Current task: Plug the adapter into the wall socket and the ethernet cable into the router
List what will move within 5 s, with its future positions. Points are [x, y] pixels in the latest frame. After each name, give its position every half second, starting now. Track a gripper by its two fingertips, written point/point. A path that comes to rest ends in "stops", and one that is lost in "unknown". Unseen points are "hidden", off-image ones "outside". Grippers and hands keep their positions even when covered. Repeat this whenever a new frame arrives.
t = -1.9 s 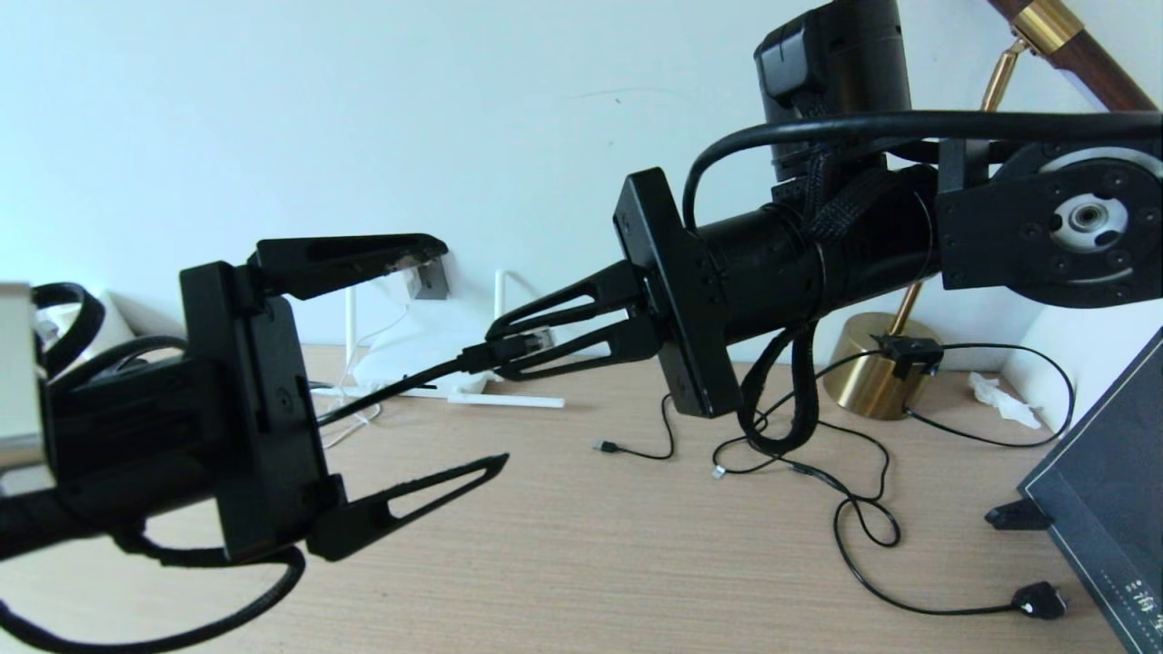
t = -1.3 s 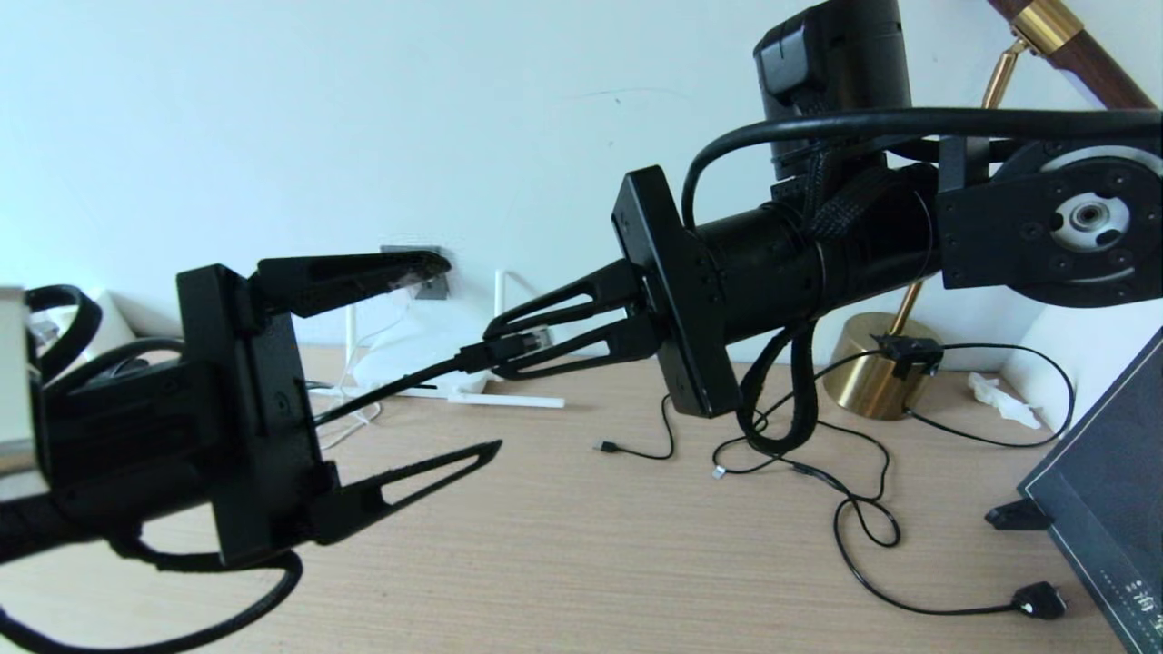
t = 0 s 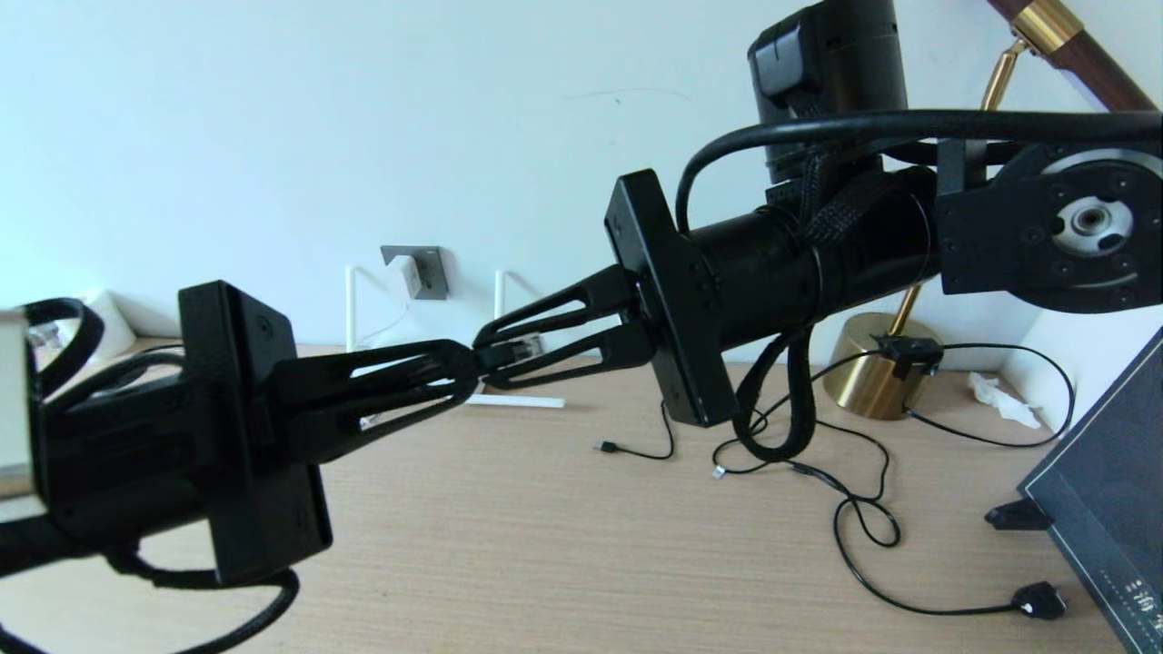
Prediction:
black ethernet cable: [327, 403] [298, 396] [271, 393] [257, 411] [244, 431] [232, 455] [217, 457] [213, 454] [209, 450] stops
robot's left gripper: [462, 364]/[466, 379] [451, 380]/[455, 395] [403, 305]/[408, 316] [383, 317]/[389, 320] [362, 381]/[368, 383] [304, 491]/[310, 494] [270, 532]/[277, 535] [244, 515]/[252, 518] [228, 510]/[235, 512] [191, 509]/[200, 511] [186, 469]/[195, 471]
robot's right gripper: [460, 366]/[467, 387] [440, 323]/[481, 445] [562, 231]/[598, 381] [853, 322]/[901, 408] [1141, 544]/outside outside outside outside outside outside outside

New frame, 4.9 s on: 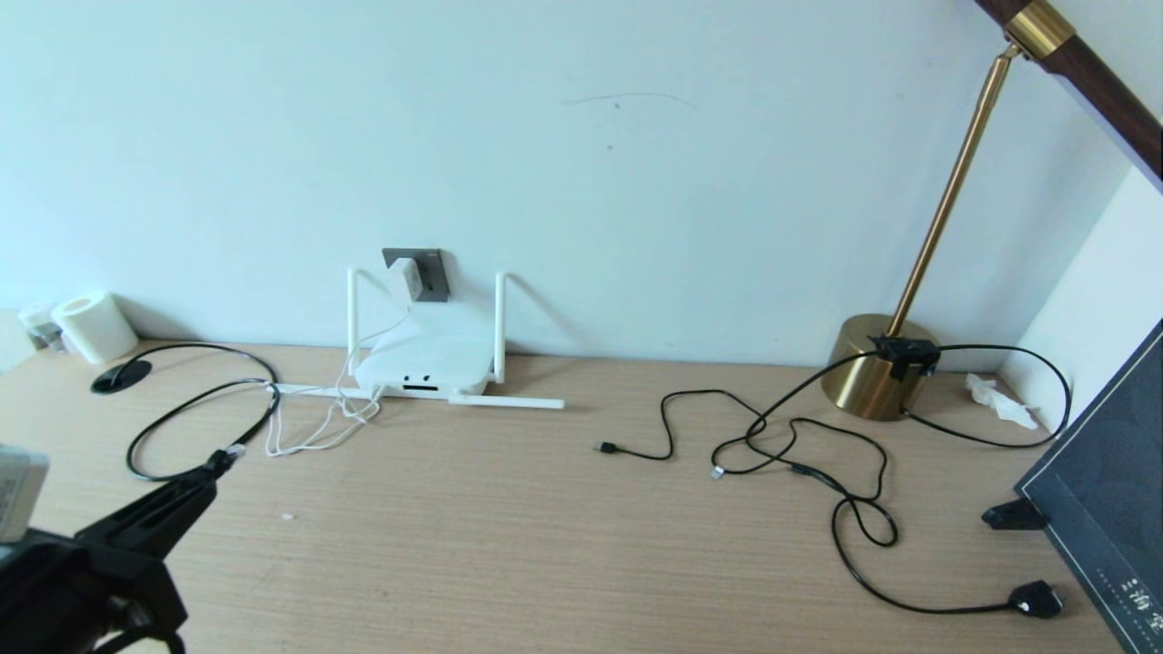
black ethernet cable: [200, 445] [200, 452] [200, 459] [199, 466] [188, 474] [177, 482] [169, 489] [160, 495] [162, 490] [159, 466] [149, 440]
white router: [425, 358] [425, 358] [425, 358] [425, 358] [425, 358] [425, 358] [425, 358] [425, 358] [425, 358] [418, 337] [407, 307]
robot's left gripper: [186, 476]/[195, 478] [194, 443]/[203, 444] [204, 432]/[212, 433] [249, 506]/[255, 507] [227, 527]/[234, 528] [177, 582]/[185, 584] [82, 630]/[91, 633] [139, 639]/[147, 642] [191, 563]/[198, 565] [251, 499]/[257, 500] [259, 509]/[265, 510]

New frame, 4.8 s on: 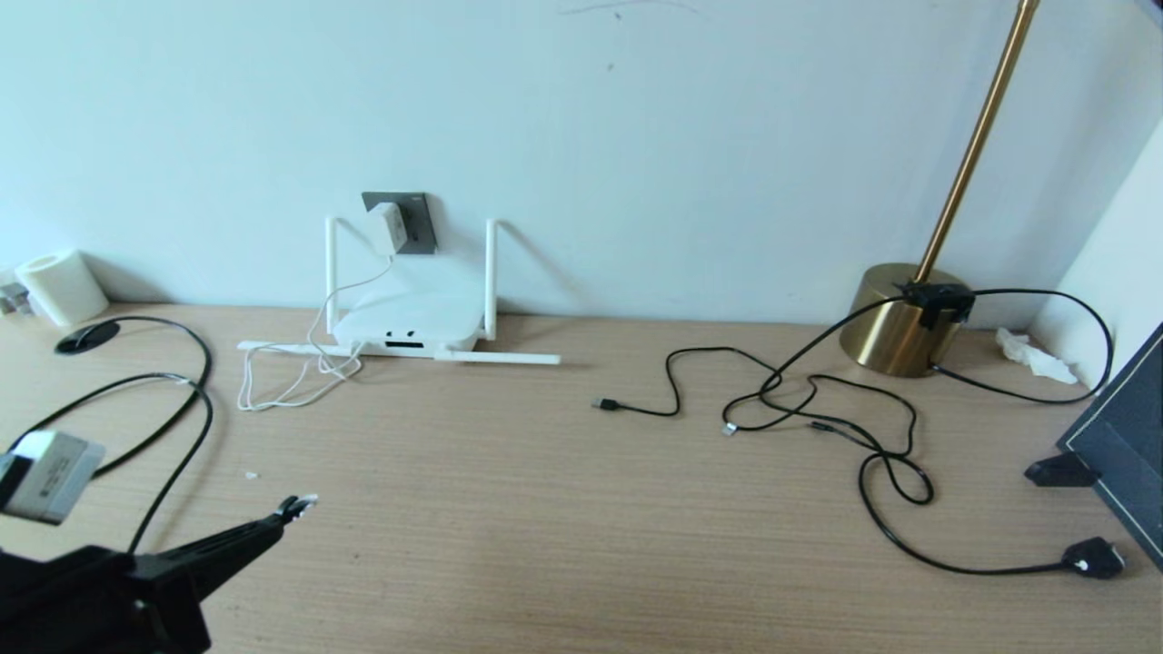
black ethernet cable: [154, 445] [145, 439] [149, 424] [154, 382] [154, 362] stops
robot's left gripper: [257, 518]/[263, 519] [239, 467]/[245, 468] [274, 403]/[281, 402] [319, 366]/[324, 366] [345, 363]/[350, 362] [348, 367]/[354, 367] [347, 362]/[352, 362] [344, 365]/[349, 365] [342, 366]/[347, 366] [345, 359]/[350, 360] [336, 346]/[342, 346]

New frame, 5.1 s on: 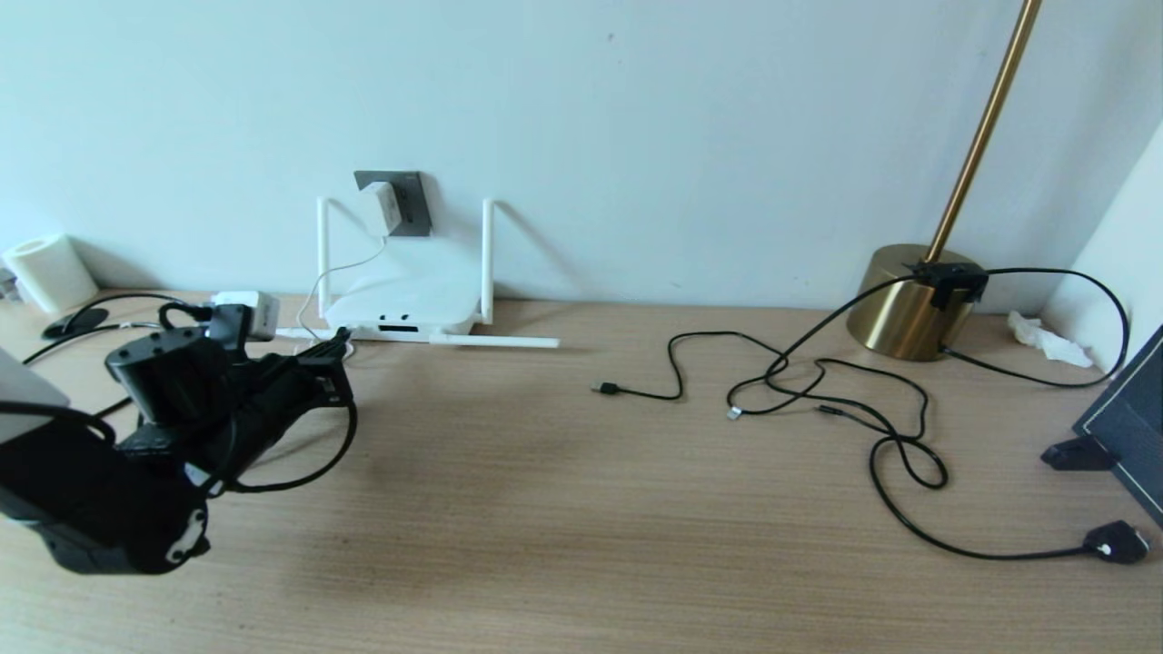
black ethernet cable: [153, 352] [156, 352] [157, 354] [160, 354] [164, 353] [168, 352] [170, 352] stops
robot's left gripper: [336, 346]/[342, 346] [340, 347]/[345, 348] [345, 352]/[350, 353] [350, 353]/[356, 354] [351, 351]/[356, 351] [355, 353]/[360, 353] [357, 353]/[362, 354] [364, 353]/[369, 354] stops

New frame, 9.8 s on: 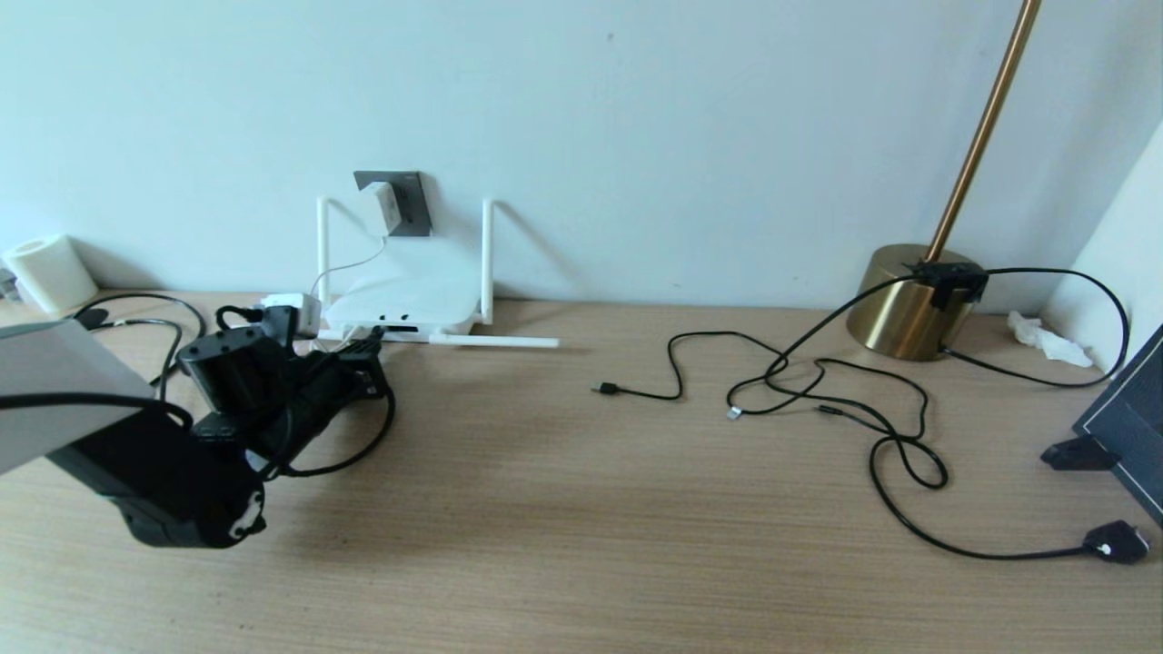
robot's left gripper: [371, 343]/[376, 343] [370, 342]/[375, 342] [371, 339]/[376, 339] [371, 334]/[376, 334] [372, 331]/[377, 332] [374, 331]/[379, 332] [377, 333]/[381, 334] [377, 338]/[382, 338] [358, 339]/[398, 341] [339, 341]/[401, 344] [320, 319]/[373, 323]

